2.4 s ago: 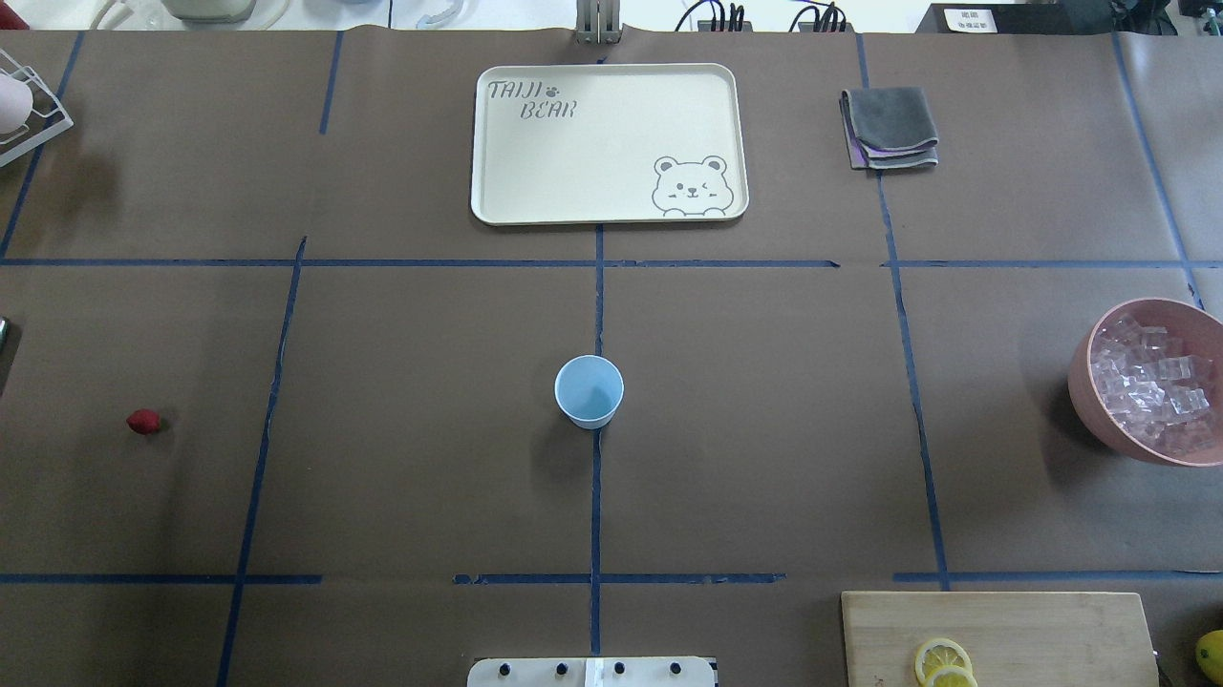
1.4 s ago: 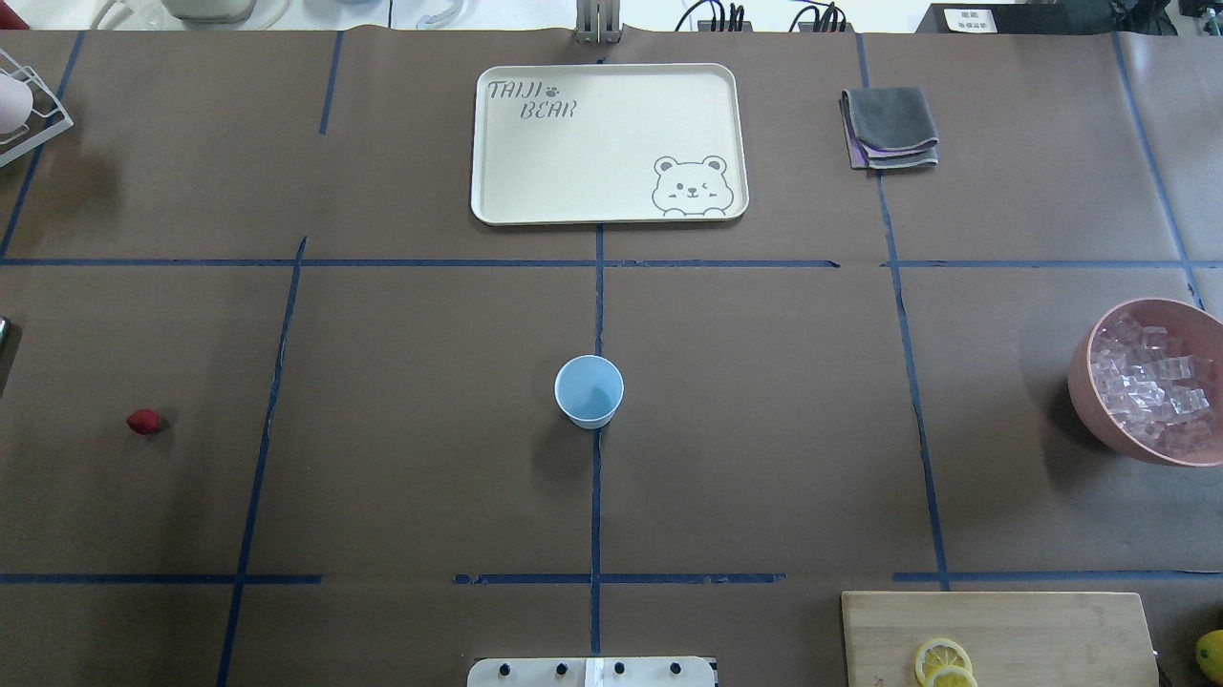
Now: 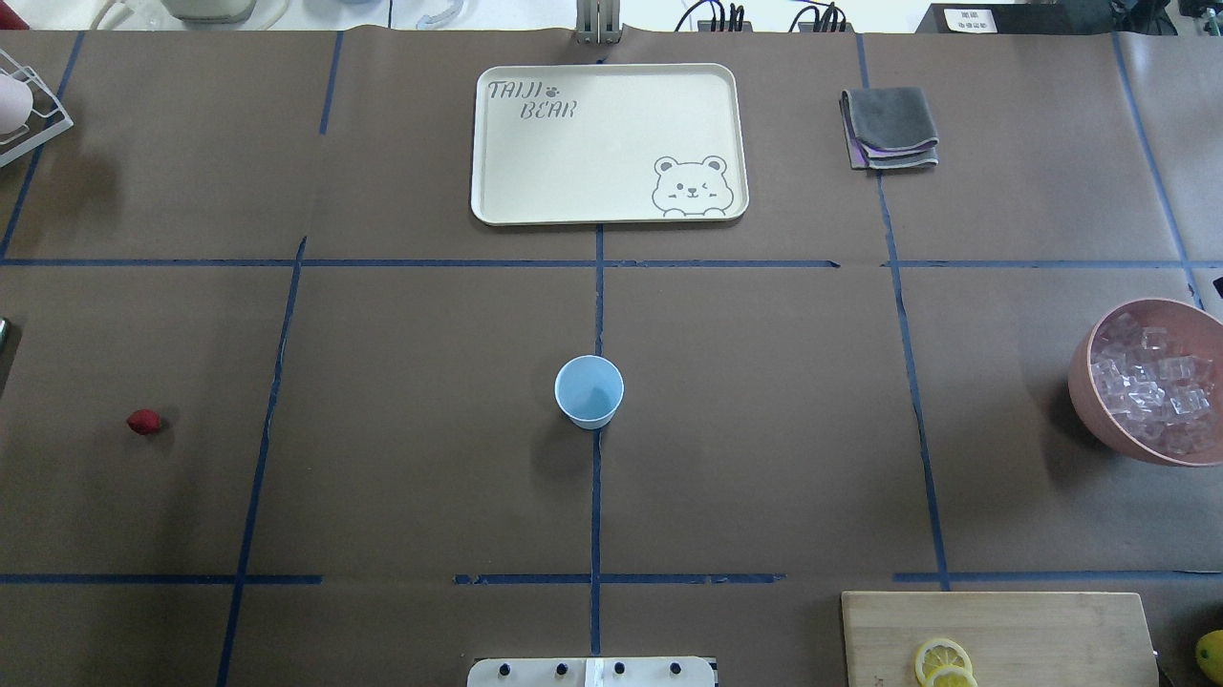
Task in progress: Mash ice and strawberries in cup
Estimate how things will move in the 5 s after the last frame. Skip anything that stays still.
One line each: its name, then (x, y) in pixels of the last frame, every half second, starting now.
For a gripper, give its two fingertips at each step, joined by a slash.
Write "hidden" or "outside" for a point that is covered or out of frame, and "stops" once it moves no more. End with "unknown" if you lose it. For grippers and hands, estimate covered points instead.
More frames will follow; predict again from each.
clear ice cube: (1189, 403) (1189, 403) (1188, 403) (1185, 406) (1181, 410) (1181, 412) (1179, 412) (1179, 412) (1188, 410) (1205, 405) (1106, 359)
robot's right gripper: (1221, 292)/outside (1199, 366)/outside (1178, 397)/outside (1172, 412)/outside (1174, 418)/outside (1177, 421)/outside (1171, 425)/(1214, 395) (1176, 422)/(1202, 404) (1194, 418)/(1206, 409) (1211, 418)/outside (1117, 376)/(1133, 372)

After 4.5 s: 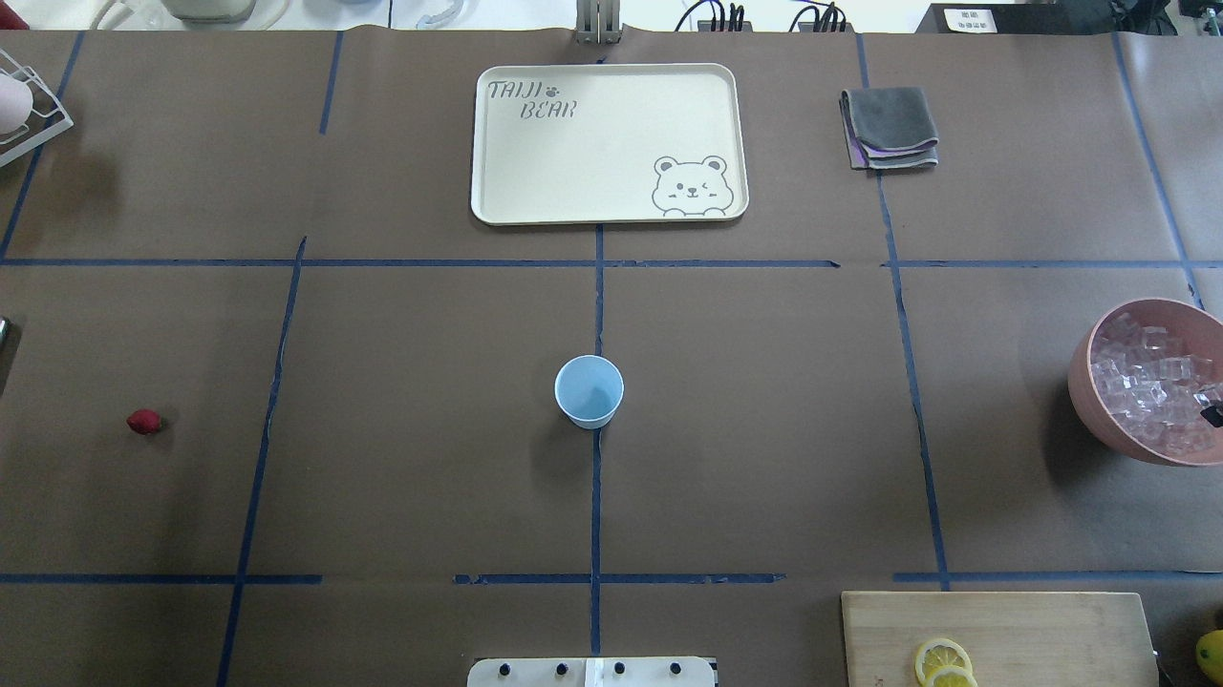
clear ice cube: (1206, 405) (1100, 356) (896, 365) (677, 384) hidden hidden hidden hidden (589, 393) stops
robot's right gripper: (1209, 418)/(1221, 408) (1108, 372)/(1123, 369) (874, 354)/(892, 357) (658, 405)/(675, 410) (573, 420)/(591, 425) (567, 397)/(585, 403) (553, 395)/(599, 409) (538, 390)/(613, 413) (654, 344)/(728, 372) (891, 343)/(966, 358) (1097, 342)/(1177, 351)

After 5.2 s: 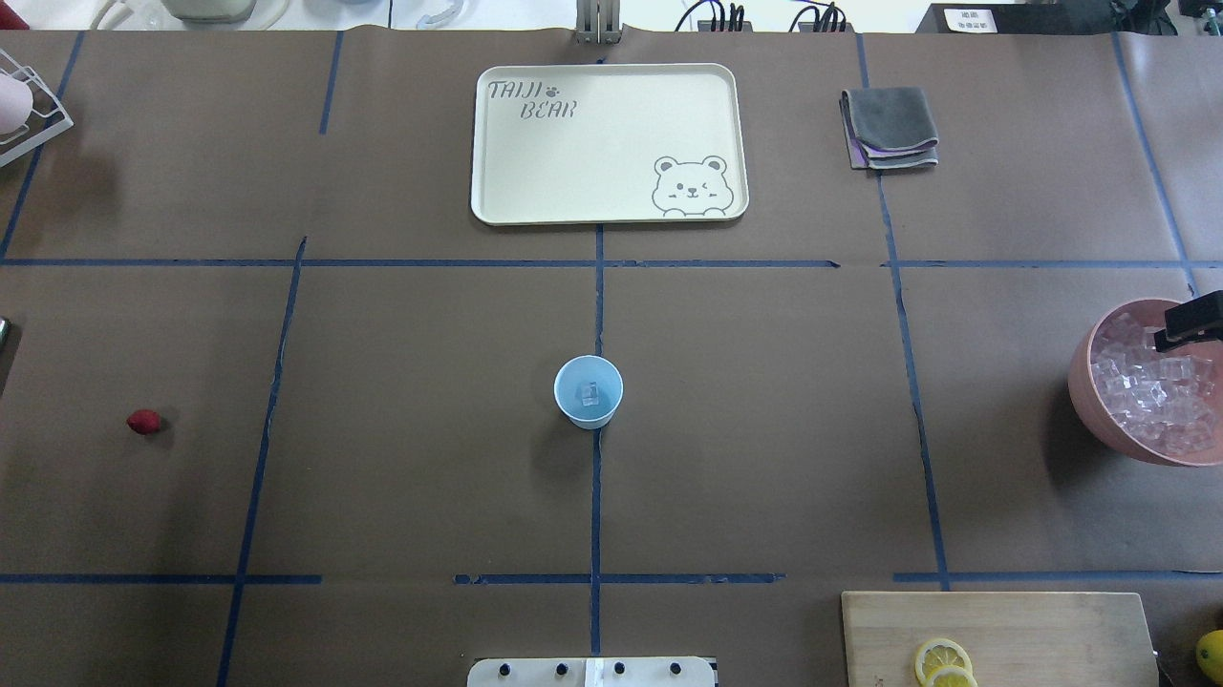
clear ice cube: (1168, 368) (1168, 368) (1168, 368) (1168, 368) (1168, 368) (1168, 368) (1168, 370) (1171, 348) (1070, 303) (871, 313) (636, 372)
robot's right gripper: (1160, 345)/outside (1182, 348)/outside (1167, 351)/outside (1148, 366)/(1216, 370) (1149, 369)/(1207, 372) (1150, 371)/(1201, 374) (1162, 373)/(1182, 373) (1173, 348)/(1191, 348) (1098, 285)/(1115, 289) (829, 310)/(844, 318) (614, 382)/(630, 392)

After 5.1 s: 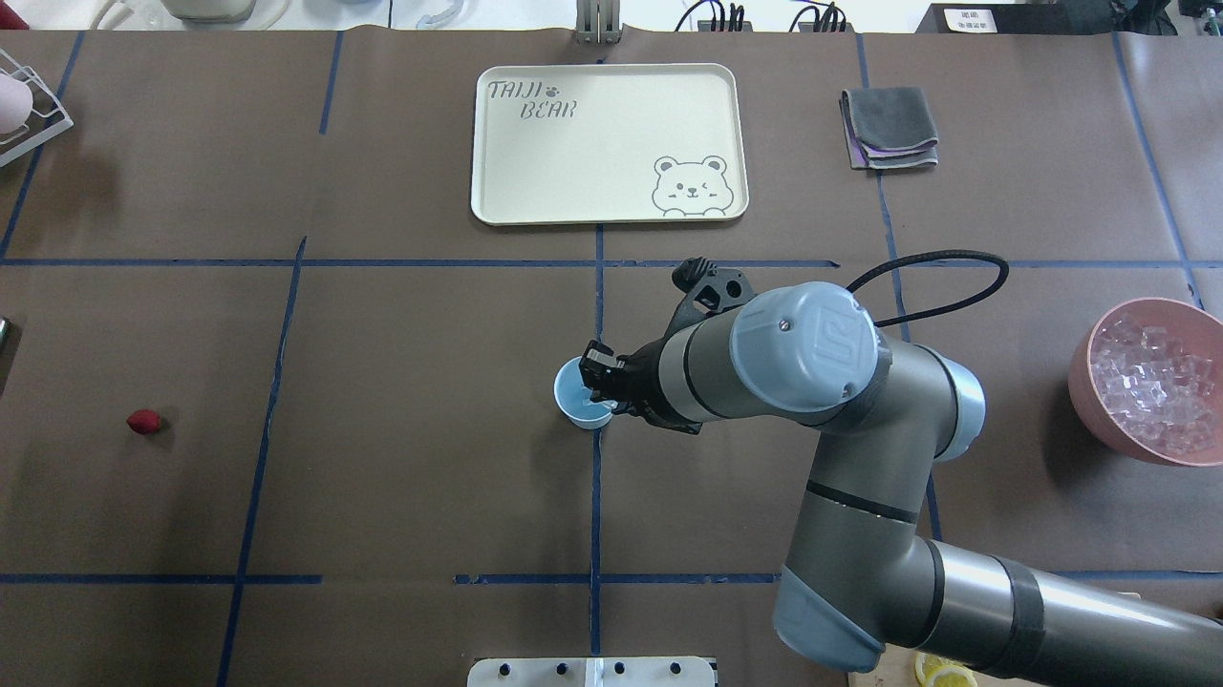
robot's right gripper: (601, 392)/(617, 401) (576, 402)/(592, 411) (571, 395)/(596, 408) (566, 376)/(617, 406) (715, 324)/(771, 355) (929, 345)/(992, 356) (1085, 372)/(1151, 354) (1117, 397)/(1169, 357) (1119, 414)/(1161, 374) (1135, 417)/(1174, 376) (1137, 418)/(1176, 379)

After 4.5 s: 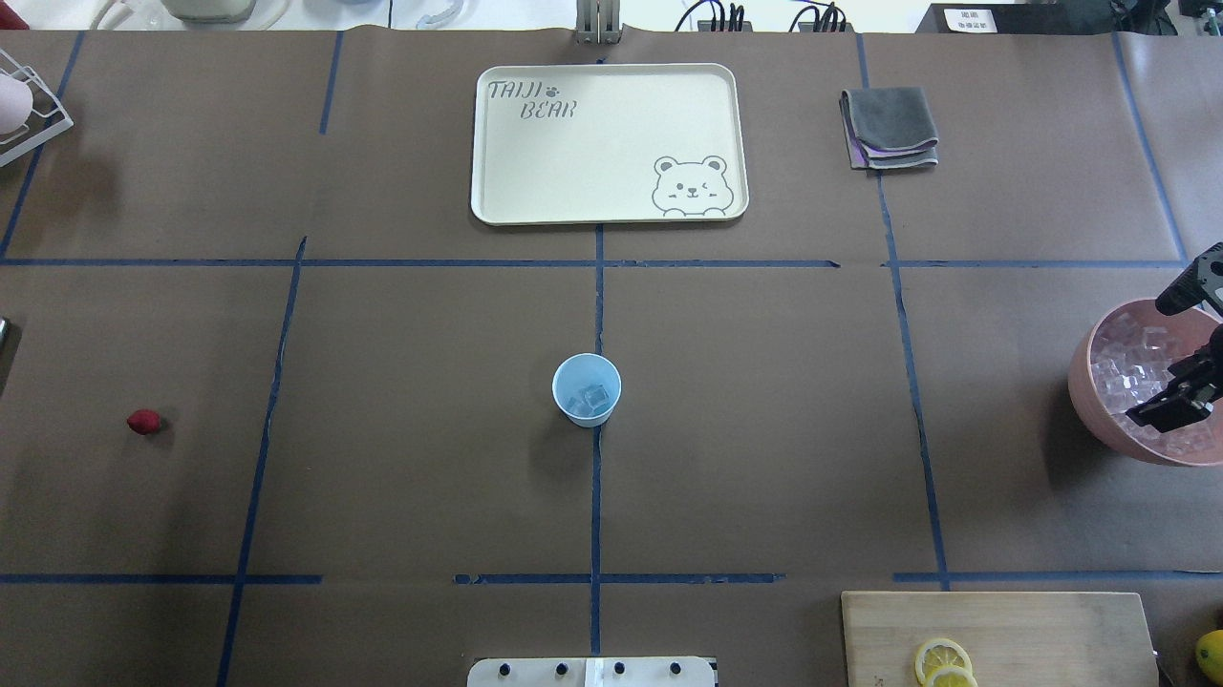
clear ice cube: (1141, 414) (1141, 414) (1141, 413) (1128, 403) (1055, 359) (982, 315) (797, 335) (600, 361) (585, 378) (585, 393) (585, 395)
robot's left gripper: outside outside outside outside outside outside outside outside outside outside/(22, 347) (55, 392)/(124, 383)
robot's right gripper: (1135, 417)/(1175, 376) (1136, 418)/(1176, 379) (1130, 412)/(1166, 376) (1140, 404)/(1154, 390) (1143, 371)/(1156, 362) (986, 308)/(1002, 308) (738, 327)/(755, 333) (595, 368)/(612, 374) (567, 381)/(586, 387) (558, 359)/(624, 384) (696, 314)/(769, 342)

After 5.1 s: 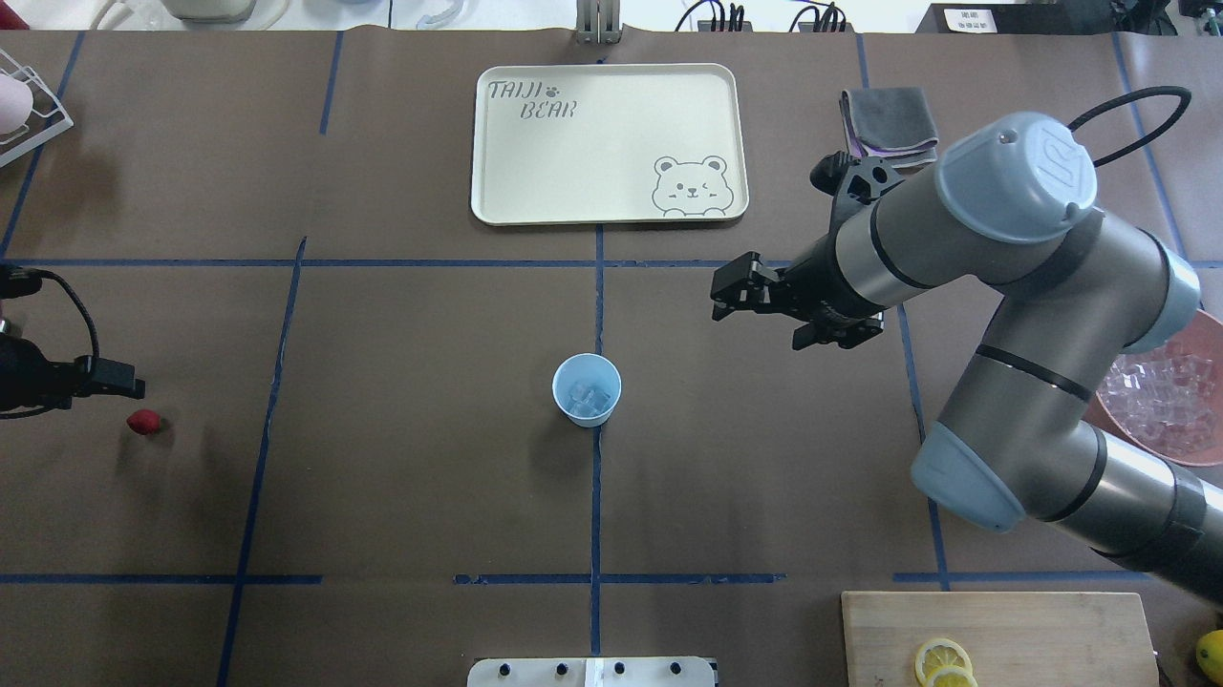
red strawberry: (145, 422) (145, 422) (145, 422) hidden hidden hidden hidden hidden (600, 397) stops
robot's left gripper: (70, 399)/(139, 391) (102, 422)/(170, 416) (116, 429)/(172, 425) (147, 424)/(170, 422) (302, 380)/(326, 376) (491, 370)/(518, 367) (565, 350)/(592, 348) (572, 380)/(599, 378) (561, 388)/(612, 386) (491, 387)/(549, 388) (292, 379)/(351, 395)
robot's right gripper: (717, 314)/(790, 341) (755, 322)/(828, 345) (760, 325)/(832, 347) (761, 324)/(833, 346) (785, 335)/(857, 355) (851, 360)/(925, 370) (888, 374)/(961, 380) (890, 375)/(963, 381) (890, 375)/(963, 381) (911, 369)/(984, 375) (997, 353)/(1070, 355)

